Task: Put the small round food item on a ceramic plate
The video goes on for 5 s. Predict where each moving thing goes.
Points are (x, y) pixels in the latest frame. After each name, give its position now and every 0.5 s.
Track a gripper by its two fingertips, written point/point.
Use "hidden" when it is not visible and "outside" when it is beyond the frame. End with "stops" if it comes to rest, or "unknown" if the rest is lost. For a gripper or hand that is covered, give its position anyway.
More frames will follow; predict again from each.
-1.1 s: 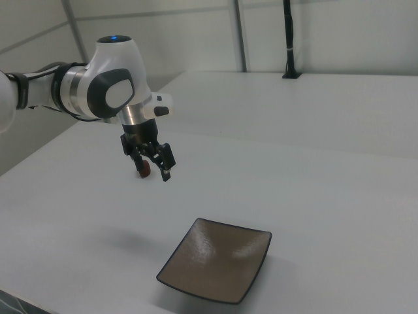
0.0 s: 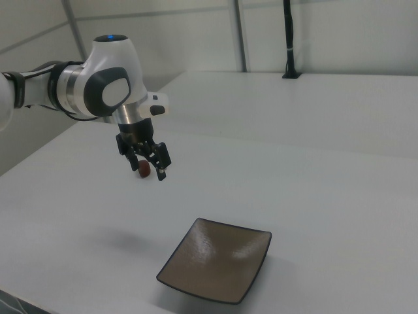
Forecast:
small reddish-brown food item: (143, 169) (143, 169) (143, 169) (143, 169) (143, 169) (143, 169) (143, 169) (143, 167) (143, 166) (155, 179) (177, 207)
gripper: (162, 179)/(138, 170) (152, 168)/(130, 157) (148, 151)/(131, 138) (145, 147)/(124, 140) (143, 157)/(121, 155) (152, 160)/(130, 159) (155, 167)/(136, 168) (150, 167)/(144, 167) (147, 168)/(142, 168) (148, 172)/(142, 173) (160, 181)/(152, 183)

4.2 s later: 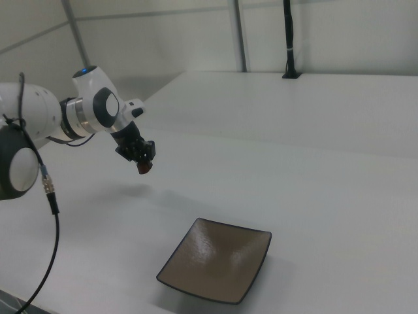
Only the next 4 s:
small reddish-brown food item: (143, 165) (165, 193) (188, 220) (208, 244) (217, 247) (225, 249) stops
gripper: (151, 167)/(146, 168) (150, 176)/(143, 177) (180, 193)/(170, 195) (214, 221)/(188, 223) (212, 211)/(177, 211) (184, 190)/(154, 182) (169, 181)/(141, 173) stops

